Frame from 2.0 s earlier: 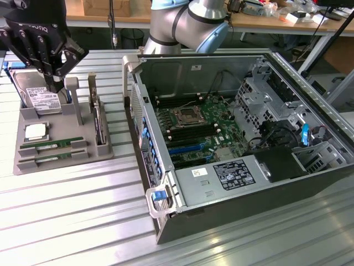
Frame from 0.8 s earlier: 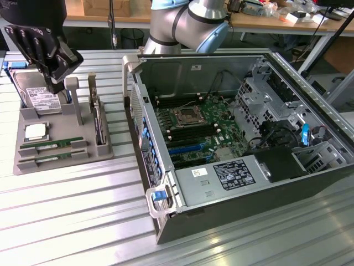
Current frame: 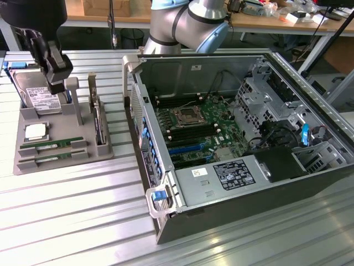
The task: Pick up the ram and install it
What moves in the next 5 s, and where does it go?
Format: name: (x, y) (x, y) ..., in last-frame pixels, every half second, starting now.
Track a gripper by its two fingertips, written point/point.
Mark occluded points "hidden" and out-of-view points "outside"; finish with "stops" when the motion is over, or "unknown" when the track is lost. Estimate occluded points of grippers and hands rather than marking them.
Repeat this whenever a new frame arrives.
gripper: (56, 91)/(56, 92) (57, 92)/(57, 92) (57, 92)/(57, 92) (58, 92)/(58, 92) (58, 92)/(58, 92) (58, 92)/(58, 93) (59, 88)/(57, 96) (59, 89)/(57, 97) (60, 91)/(58, 99) (61, 93)/(59, 101) (61, 94)/(59, 102)

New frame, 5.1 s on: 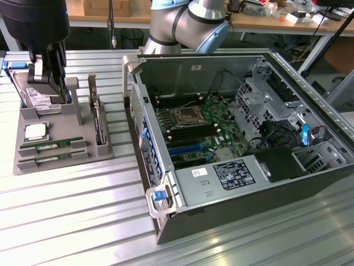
gripper: (61, 95)/(59, 103) (61, 96)/(60, 104) (62, 97)/(60, 105) (62, 99)/(61, 107) (63, 100)/(61, 108) (63, 101)/(61, 109) (63, 103)/(62, 111) (64, 104)/(62, 112) (64, 105)/(63, 113) stops

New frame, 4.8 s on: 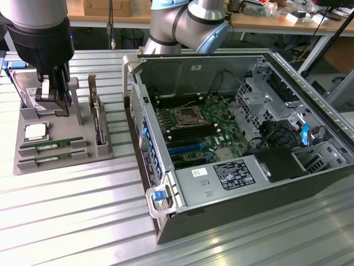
gripper: (65, 107)/(63, 115) (65, 108)/(64, 116) (66, 110)/(64, 118) (66, 111)/(64, 118) (66, 112)/(65, 120) (66, 113)/(65, 121) (67, 114)/(65, 122) (67, 115)/(66, 123) stops

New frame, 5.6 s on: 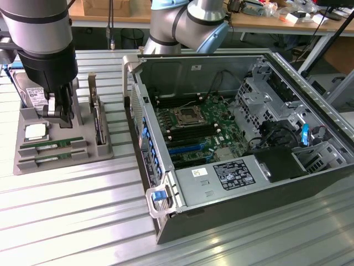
gripper: (68, 119)/(67, 127) (69, 121)/(67, 128) (69, 122)/(68, 129) (70, 123)/(68, 131) (70, 125)/(69, 132) (70, 126)/(69, 134) (70, 128)/(69, 136) (66, 129)/(65, 137) (60, 133)/(60, 141) (59, 138)/(59, 146) (58, 143)/(57, 151)

